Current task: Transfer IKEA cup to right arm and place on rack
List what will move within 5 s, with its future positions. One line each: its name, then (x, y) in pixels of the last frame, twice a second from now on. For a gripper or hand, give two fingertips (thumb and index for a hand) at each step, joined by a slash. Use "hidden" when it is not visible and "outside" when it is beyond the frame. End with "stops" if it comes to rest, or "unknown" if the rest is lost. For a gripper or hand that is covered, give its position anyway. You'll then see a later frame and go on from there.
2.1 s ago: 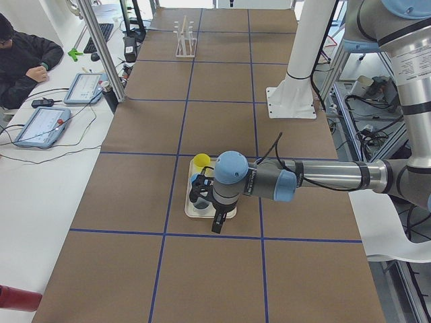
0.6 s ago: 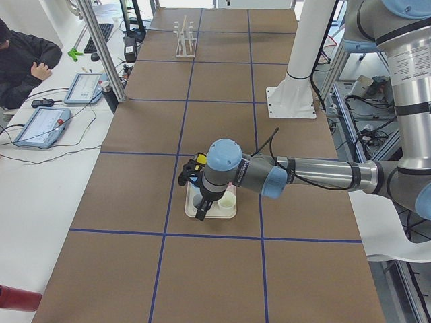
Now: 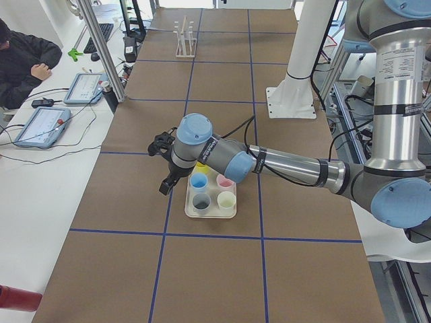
grey cup: (201, 204) (201, 204) (201, 204) (201, 204) (201, 204) (201, 203) (201, 202) (201, 201) (194, 193) (185, 182) (182, 162)
hand on the left: (40, 65)/(48, 67) (40, 65)/(48, 67) (40, 65)/(48, 67) (40, 65)/(47, 68) (39, 65)/(46, 69) (36, 63)/(43, 69) (33, 60)/(39, 66) (30, 58)/(35, 64) (31, 59)/(37, 64) (34, 61)/(39, 65) (36, 63)/(40, 66)
hand on the right: (42, 65)/(38, 68) (42, 65)/(38, 68) (42, 65)/(38, 68) (41, 66)/(38, 69) (40, 68)/(37, 72) (37, 66)/(34, 70) (32, 59)/(30, 65) (27, 53)/(25, 60) (28, 54)/(26, 60) (31, 56)/(29, 63) (33, 57)/(30, 65)
robot's left gripper: (166, 191)/(182, 173) (157, 177)/(176, 163) (158, 183)/(177, 169) (174, 204)/(190, 188) (184, 212)/(199, 196) (188, 212)/(201, 197) (191, 212)/(201, 201) (196, 207)/(198, 205) (192, 201)/(192, 201) (177, 200)/(178, 200) (174, 168)/(174, 168)
robot's right gripper: (225, 3)/(222, 0) (223, 2)/outside (220, 1)/outside (222, 9)/(217, 7) (222, 17)/(218, 15) (222, 22)/(218, 19) (222, 23)/(218, 20) (222, 23)/(218, 20) (222, 23)/(217, 20) (218, 23)/(213, 21) (212, 28)/(206, 27)

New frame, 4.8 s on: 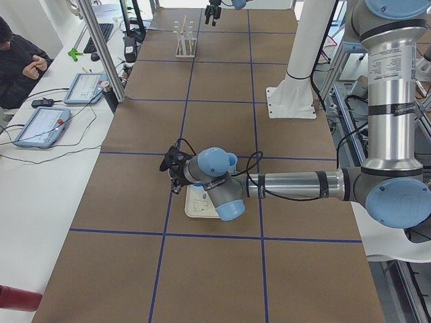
grey cup: (178, 174) (189, 134) (198, 96) (203, 77) (208, 61) (213, 60) (218, 59) (222, 60) stops
hand on the right: (34, 57)/(30, 65) (33, 58)/(30, 65) (32, 58)/(30, 64) (36, 52)/(36, 54) (39, 48)/(41, 44) (41, 48)/(44, 44) (42, 48)/(46, 44) (41, 48)/(42, 44) stops
robot's left gripper: (174, 182)/(174, 181) (181, 135)/(181, 135) (194, 96)/(194, 95) (201, 80)/(201, 80) (212, 68)/(212, 68) (219, 64)/(219, 64) (223, 66)/(223, 66) (227, 69)/(227, 69) stops
robot's right gripper: (213, 26)/(207, 24) (212, 34)/(204, 33) (210, 47)/(200, 44) (217, 60)/(205, 55) (226, 65)/(212, 60) (230, 65)/(216, 62) (232, 65)/(217, 62) (233, 64)/(218, 62) (236, 64)/(221, 62) stops

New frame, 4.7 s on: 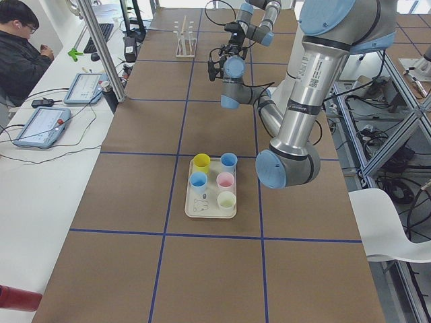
grey cup: (223, 61) (223, 60) (223, 60) (221, 61) (216, 62) (207, 58) (198, 47) (193, 31) (190, 17) (184, 11) (176, 6)
hand on the right: (41, 49)/(42, 45) (42, 49)/(43, 45) (42, 49)/(44, 45) (43, 49)/(44, 45) (43, 50)/(45, 46) (44, 50)/(46, 46) (44, 50)/(46, 47) (44, 50)/(46, 47) (44, 50)/(46, 47) (42, 47)/(41, 44) (38, 44)/(34, 40)
robot's left gripper: (227, 71)/(227, 70) (227, 71)/(227, 71) (227, 75)/(227, 65) (223, 86)/(223, 68) (211, 109)/(214, 91) (200, 135)/(207, 117) (196, 147)/(205, 130) stops
robot's right gripper: (236, 65)/(222, 64) (235, 66)/(222, 64) (234, 66)/(223, 65) (235, 68)/(224, 66) (229, 67)/(219, 65) (215, 62)/(206, 58) (204, 53)/(196, 47) (197, 32)/(189, 25) (195, 17)/(186, 11) (186, 6)/(178, 3) (179, 3)/(171, 3)

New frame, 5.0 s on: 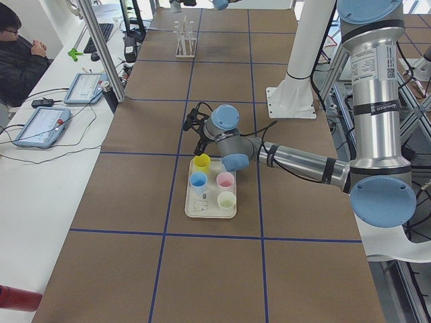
grey cup: (176, 6) (176, 11) (177, 16) (177, 21) (178, 24) (178, 26) (178, 28) (177, 28) stops
robot's left gripper: (197, 150)/(206, 133) (197, 150)/(206, 133) (197, 150)/(206, 132) (197, 151)/(206, 133) (197, 151)/(206, 134) (197, 151)/(206, 134) (197, 151)/(206, 134) (197, 152)/(206, 135) (197, 152)/(206, 135) (195, 150)/(204, 132) (189, 153)/(199, 137)
robot's right gripper: (179, 3)/(171, 3) (177, 7)/(169, 7) (178, 12)/(170, 12) (179, 15)/(171, 16) (180, 17)/(172, 17) (180, 18)/(172, 19) (181, 21)/(173, 21) (181, 21)/(172, 20) (181, 21)/(171, 20) (183, 26)/(171, 20) (189, 34)/(178, 25)

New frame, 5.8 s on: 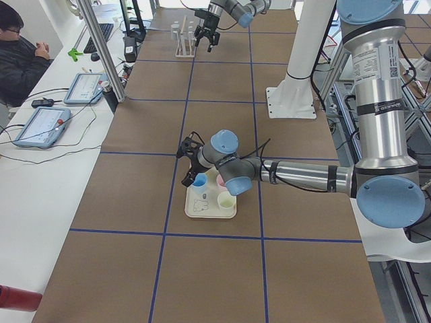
blue cup: (198, 183) (198, 183) (198, 183) (198, 183) (198, 181) (195, 179) (190, 166) hidden hidden hidden hidden
robot's left gripper: (184, 181)/(193, 165) (185, 192)/(194, 176) (190, 189)/(197, 179) (193, 188)/(196, 182) (194, 186)/(195, 185) (192, 185)/(192, 185) (186, 167)/(186, 167) (197, 121)/(197, 121) (209, 92)/(209, 92) (219, 76)/(219, 75) (221, 66)/(221, 66)
robot's right gripper: (208, 51)/(197, 46) (212, 52)/(199, 48) (212, 53)/(200, 49) (212, 53)/(200, 49) (212, 53)/(200, 50) (213, 56)/(201, 53) (216, 61)/(203, 58) (221, 65)/(208, 62) (231, 65)/(216, 64) (236, 64)/(220, 64) (238, 64)/(222, 64)

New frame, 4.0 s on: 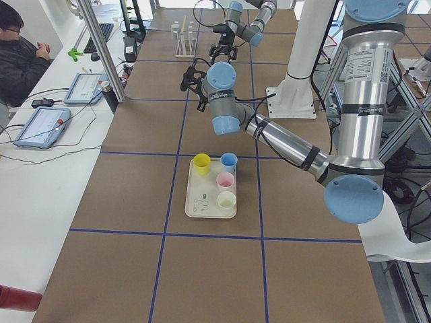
hand on the left: (41, 46)/(46, 47) (41, 47)/(46, 47) (42, 47)/(46, 47) (42, 47)/(46, 47) (42, 48)/(46, 48) (42, 48)/(46, 48) (42, 48)/(47, 48) (42, 48)/(47, 49) (42, 48)/(47, 49) (22, 42)/(24, 44) (2, 36)/(0, 39)
hand on the right: (42, 45)/(38, 43) (42, 45)/(38, 43) (42, 46)/(38, 44) (43, 46)/(39, 44) (43, 46)/(39, 44) (43, 46)/(39, 44) (43, 46)/(39, 43) (43, 45)/(39, 43) (43, 45)/(39, 42) (23, 35)/(19, 30) (3, 25)/(0, 17)
robot's left gripper: (210, 91)/(210, 91) (219, 75)/(219, 75) (221, 66)/(221, 65) (223, 67)/(223, 66) (224, 70)/(224, 69) (227, 70)/(227, 70) (228, 71)/(229, 70) (229, 71)/(229, 71) (229, 71)/(229, 71) (230, 70)/(230, 69) (229, 77)/(232, 61)

